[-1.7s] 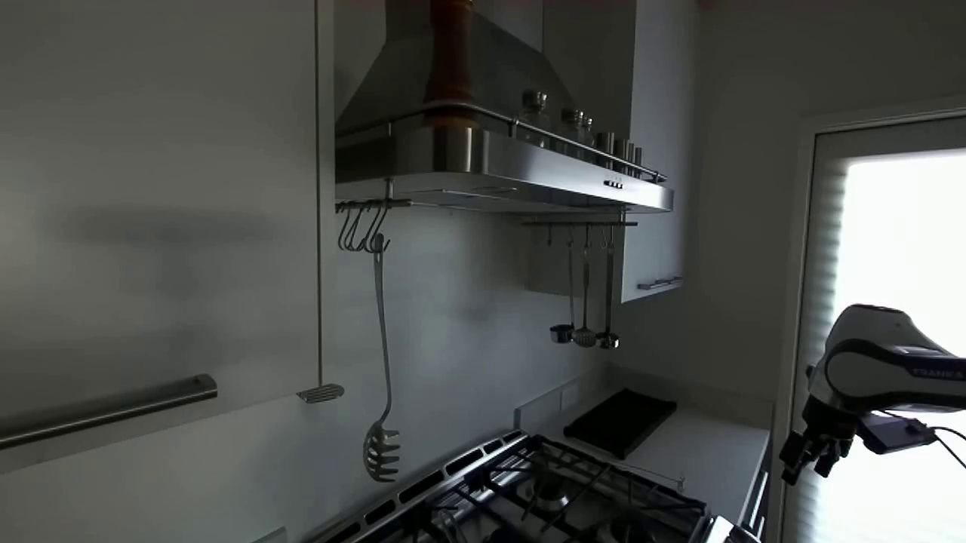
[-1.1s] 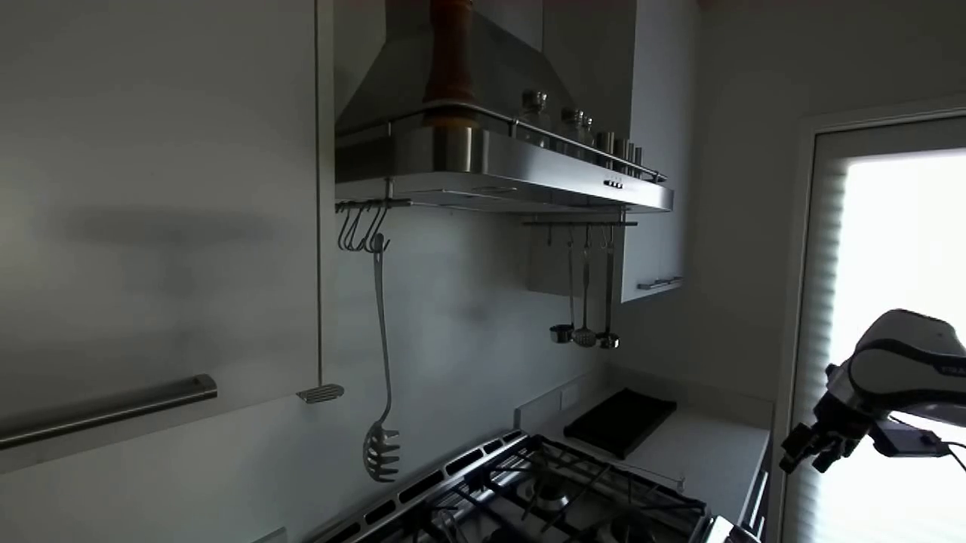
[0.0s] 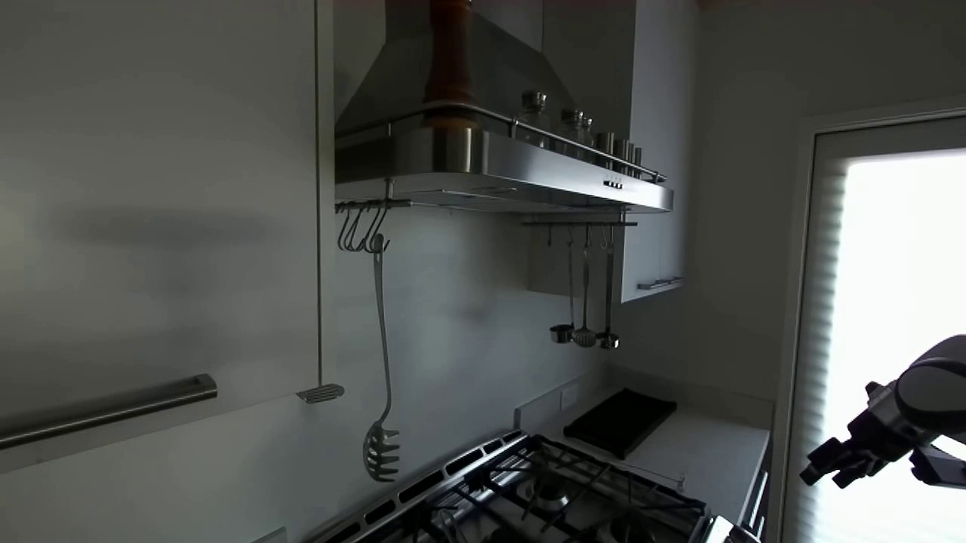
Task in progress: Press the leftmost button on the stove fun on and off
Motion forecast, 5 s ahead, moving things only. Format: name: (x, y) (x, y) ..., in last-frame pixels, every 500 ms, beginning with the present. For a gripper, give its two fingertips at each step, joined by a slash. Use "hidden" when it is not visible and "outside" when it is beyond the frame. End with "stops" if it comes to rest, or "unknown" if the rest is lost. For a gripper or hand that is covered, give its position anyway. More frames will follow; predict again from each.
gripper: (835, 485)/(805, 483) (834, 484)/(804, 482) (789, 447)/(763, 454) (729, 418)/(707, 434) (722, 415)/(701, 431) (682, 383)/(666, 404) (656, 343)/(641, 366) (639, 294)/(624, 317) (640, 276)/(622, 296) (654, 234)/(628, 246) (653, 207)/(625, 216)

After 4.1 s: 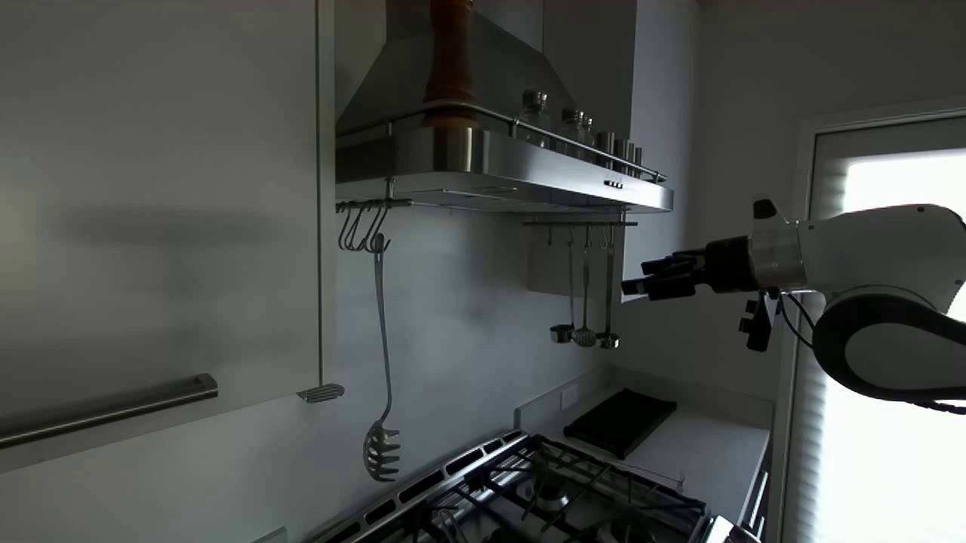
gripper: (641, 269)/(622, 288) (656, 229)/(629, 240) (653, 204)/(624, 213) (651, 200)/(623, 209) (649, 187)/(627, 194) (641, 181)/(635, 182) (633, 186)/(633, 186) (623, 193)/(623, 193) (615, 187)/(615, 187) (615, 176)/(615, 176) (612, 177)/(612, 177)

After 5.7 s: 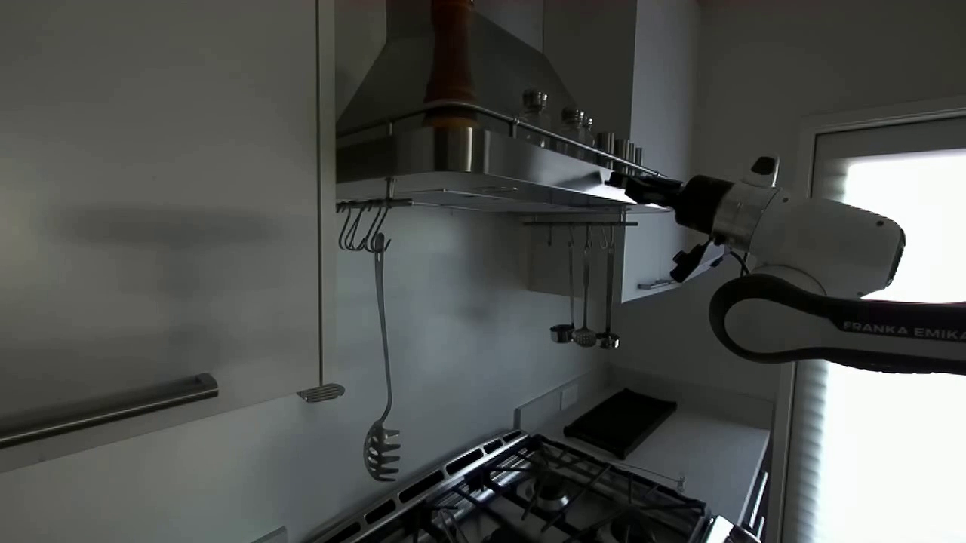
gripper: (611, 177)/(611, 177) (612, 177)/(612, 177) (611, 180)/(610, 180) (608, 179)/(608, 179) (608, 179)/(608, 179) (609, 178)/(608, 178) (617, 173)/(607, 172) (631, 174)/(606, 173) (649, 188)/(621, 186) (672, 221)/(640, 216) (695, 266)/(658, 258)

